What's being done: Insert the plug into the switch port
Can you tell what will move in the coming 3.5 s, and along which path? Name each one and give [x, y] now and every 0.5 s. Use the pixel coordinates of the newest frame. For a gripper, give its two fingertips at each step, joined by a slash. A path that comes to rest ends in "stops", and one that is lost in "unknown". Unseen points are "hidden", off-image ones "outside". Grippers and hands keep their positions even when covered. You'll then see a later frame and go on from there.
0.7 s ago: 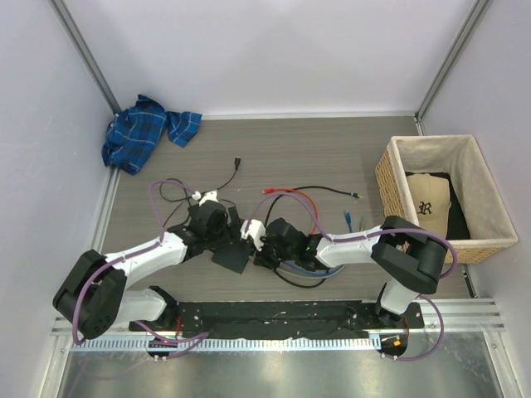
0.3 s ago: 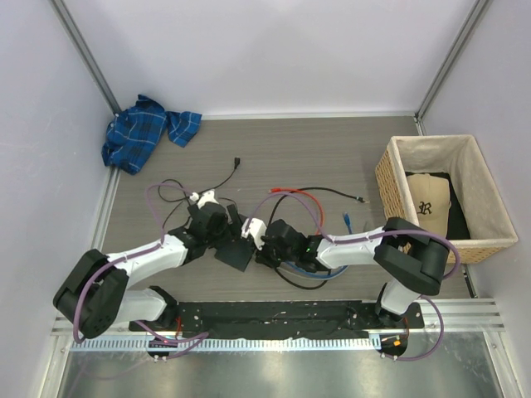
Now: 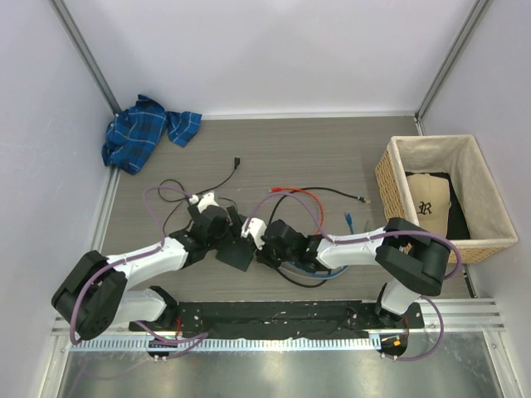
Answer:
black ethernet cable: [306, 236] [306, 235] [306, 234] [306, 228] stops
blue ethernet cable: [317, 258] [317, 256] [318, 255] [323, 246] stops
grey ethernet cable: [320, 263] [321, 261] [321, 260] [325, 253] stops
robot's left gripper: [228, 239]/[248, 232] [229, 239]/[250, 233] [227, 237]/[248, 231] [227, 245]/[251, 238] [199, 212]/[226, 202] [122, 199]/[155, 184] [86, 223]/[115, 206] [87, 228]/[115, 210]
robot's right gripper: [258, 256]/[259, 254] [259, 255]/[260, 253] [256, 255]/[258, 253] [259, 253]/[265, 243] [278, 198]/[301, 184] [374, 163]/[409, 170] [403, 181]/[440, 192] [405, 187]/[441, 198]

